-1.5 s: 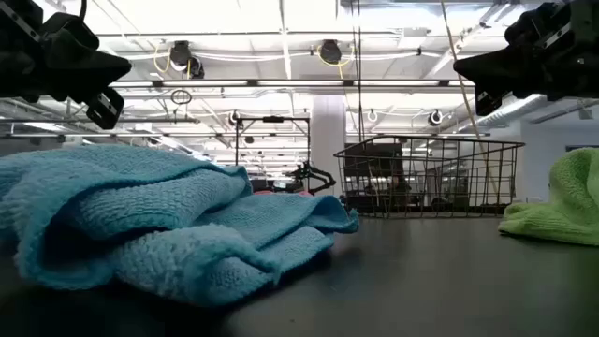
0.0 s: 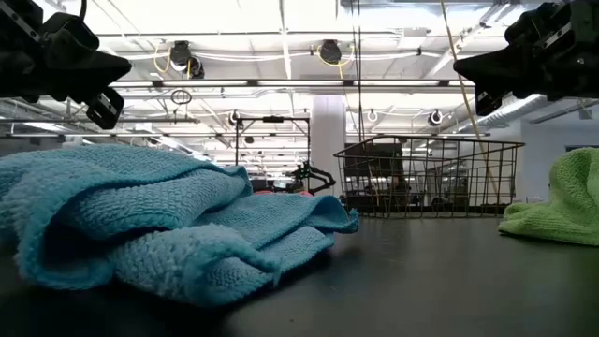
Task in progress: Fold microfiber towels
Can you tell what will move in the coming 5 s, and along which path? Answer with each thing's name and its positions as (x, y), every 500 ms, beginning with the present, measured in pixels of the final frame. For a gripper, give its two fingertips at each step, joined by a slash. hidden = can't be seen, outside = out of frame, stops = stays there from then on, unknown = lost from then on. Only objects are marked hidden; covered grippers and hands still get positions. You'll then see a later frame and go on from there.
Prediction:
robot's left gripper: (128, 66)/(126, 64) (128, 66)/(126, 64) (128, 66)/(126, 64) (128, 66)/(126, 64) (134, 68)/(132, 65) (154, 87)/(154, 84) (156, 95)/(155, 93) (158, 93)/(158, 92) (172, 92)/(170, 82) (130, 136)/(138, 137) (85, 180)/(93, 187)
robot's right gripper: (457, 78)/(457, 78) (457, 78)/(457, 78) (457, 78)/(457, 78) (457, 78)/(457, 78) (457, 72)/(457, 72) (458, 52)/(458, 52) (450, 69)/(450, 69) (450, 69)/(450, 69) (448, 72)/(448, 72) stops

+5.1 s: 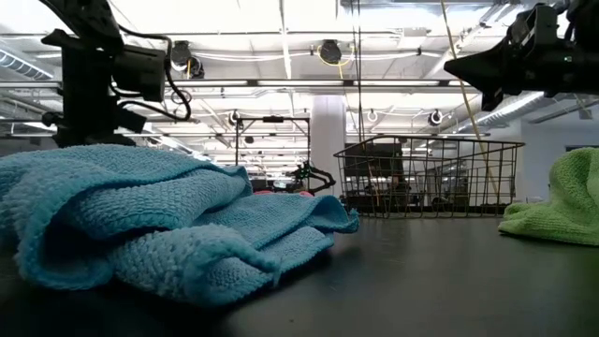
teal microfiber towel: hidden hidden hidden (136, 183) (138, 179) (155, 160) (179, 123) (154, 101) (149, 95) (156, 94) (182, 80)
robot's left gripper: (84, 181)/(93, 187) (86, 183)/(91, 186) (122, 166)/(122, 167) (158, 128)/(159, 128) (152, 129)/(152, 129) (183, 71)/(183, 71) (178, 2)/(178, 2) outside outside outside outside
robot's right gripper: (446, 78)/(446, 78) (445, 83)/(445, 83) (445, 83)/(445, 83) (441, 92)/(441, 92) (410, 77)/(410, 77) (329, 90)/(329, 90) (268, 91)/(268, 91) (262, 85)/(264, 86) (259, 180)/(259, 180) (247, 177)/(247, 177) (216, 136)/(216, 136)

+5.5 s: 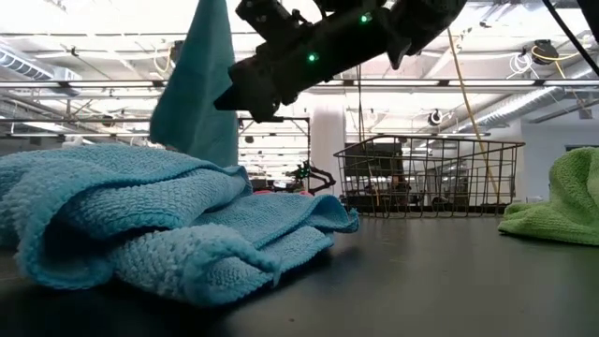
teal microfiber towel: (200, 103) (183, 114) (107, 114) (71, 108) (105, 125) (155, 127) (231, 121) (283, 123) (269, 121) (267, 115) (275, 108)
robot's left gripper: outside outside outside outside (172, 26)/(172, 26) (169, 59)/(170, 59) outside outside outside outside outside
robot's right gripper: (218, 104)/(218, 104) (232, 134)/(232, 134) (228, 116)/(228, 116) (197, 109)/(197, 109) (236, 150)/(236, 150) (266, 69)/(266, 69) outside (309, 62)/(309, 62) (314, 68)/(313, 70) (301, 99)/(298, 103) (291, 99)/(288, 103)

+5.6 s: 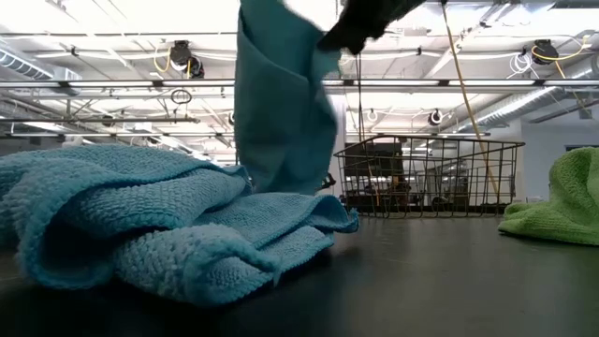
teal microfiber towel: (284, 98) (320, 61) (299, 73) (365, 70) (431, 67) (359, 70) (335, 72) (337, 77) (310, 82) (314, 81) (284, 81)
robot's left gripper: outside outside outside (225, 2)/(226, 1) (218, 2)/(218, 2) (233, 27)/(236, 25) (259, 52)/(271, 42) (264, 49)/(277, 35) (263, 63)/(278, 54) (273, 70)/(282, 64) (231, 44)/(231, 44)
robot's right gripper: (320, 38)/(320, 38) outside outside outside outside outside outside outside outside outside outside

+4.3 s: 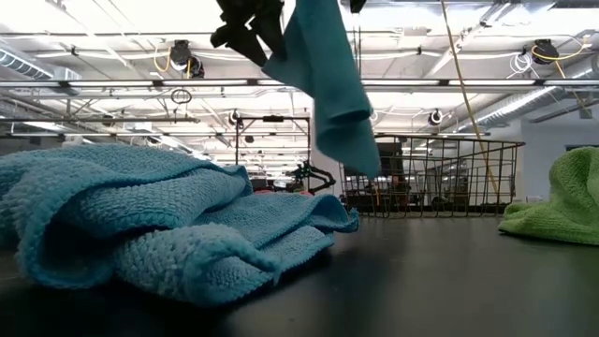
teal microfiber towel: (328, 81) (293, 82) (271, 80) (254, 94) (256, 105) (261, 114) (258, 120) (260, 136) (263, 153) (267, 170) (271, 208)
robot's left gripper: (269, 68)/(284, 59) (249, 61)/(250, 61) (218, 24)/(219, 23) (211, 30)/(211, 30) (214, 39)/(214, 39) (196, 58)/(196, 58) (175, 63)/(175, 63) (162, 58)/(162, 58) (157, 122)/(157, 122) (175, 129)/(178, 130) (162, 127)/(172, 132)
robot's right gripper: outside outside outside (311, 25)/(311, 25) (321, 29)/(321, 29) (321, 33)/(321, 33) (349, 33)/(349, 33) (396, 31)/(396, 31) (366, 83)/(366, 83) (353, 125)/(353, 125) (351, 123)/(348, 129)

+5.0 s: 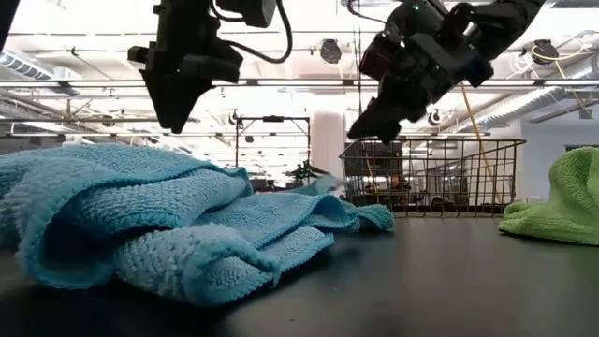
teal microfiber towel: (271, 208) (271, 208) (271, 208) (271, 208) (271, 208) (271, 208) (283, 209) (294, 209) (302, 210) stops
robot's left gripper: (162, 127)/(172, 132) (164, 172)/(174, 175) (142, 215)/(152, 218) (147, 213)/(156, 216) (153, 211)/(162, 214) (153, 211)/(162, 214) (157, 210)/(167, 213) (180, 230)/(191, 232) (180, 233)/(190, 236) (178, 233)/(188, 236) (174, 234)/(184, 237)
robot's right gripper: (351, 123)/(348, 129) (371, 122)/(367, 127) (360, 121)/(360, 121) (324, 118)/(324, 118) (297, 168)/(297, 168) (339, 218)/(339, 218) (376, 159)/(376, 159) (362, 149)/(362, 149) (367, 170)/(367, 170) (384, 217)/(384, 217) (413, 183)/(413, 183)

